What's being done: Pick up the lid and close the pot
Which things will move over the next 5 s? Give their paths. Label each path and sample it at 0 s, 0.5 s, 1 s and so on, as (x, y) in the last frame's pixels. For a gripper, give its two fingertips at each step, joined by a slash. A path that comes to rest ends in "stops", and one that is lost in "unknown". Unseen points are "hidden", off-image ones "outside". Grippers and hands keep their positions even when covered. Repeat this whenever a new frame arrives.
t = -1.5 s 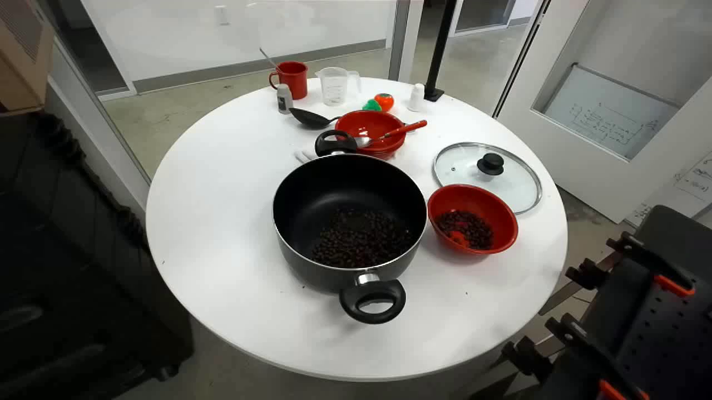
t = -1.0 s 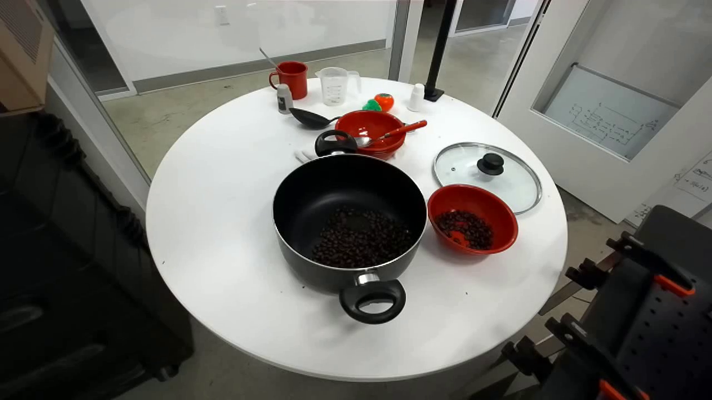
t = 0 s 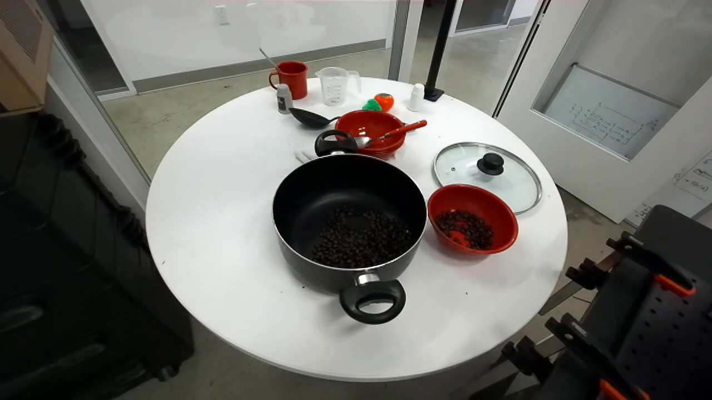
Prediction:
gripper: outside (491, 23)/(449, 31) (494, 88)/(459, 103) (512, 135)/(484, 156) (529, 142)/(505, 153) (516, 130)/(492, 134) (500, 137)/(473, 145) (510, 146)/(481, 153) (520, 154)/(489, 159) (512, 154)/(480, 158) (505, 157)/(472, 161)

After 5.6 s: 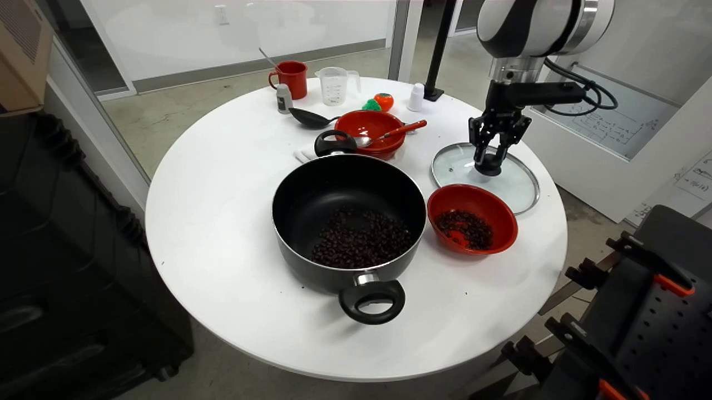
glass lid with black knob: (485, 178) (485, 166) (486, 155) (485, 142) (469, 112) (453, 82) (428, 77) (398, 127) (383, 170) (369, 192) (355, 203)
gripper: (499, 162)/(481, 164) (499, 163)/(482, 165) (500, 156)/(482, 157) (502, 125)/(484, 126) (507, 87)/(488, 88) (486, 48)/(467, 50) (447, 42)/(429, 43) (410, 97)/(394, 103) (393, 134)/(379, 145) (380, 153)/(365, 166) (364, 165)/(349, 179)

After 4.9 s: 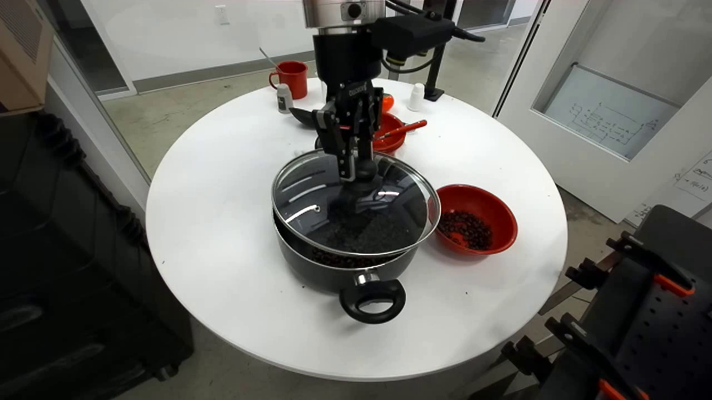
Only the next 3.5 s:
gripper: (367, 165)/(351, 178) (357, 166)/(341, 179) (358, 167)/(342, 181) (360, 171)/(344, 187) (360, 174)/(345, 191) (367, 167)/(342, 194) (373, 160)/(343, 192) (385, 128)/(357, 156)

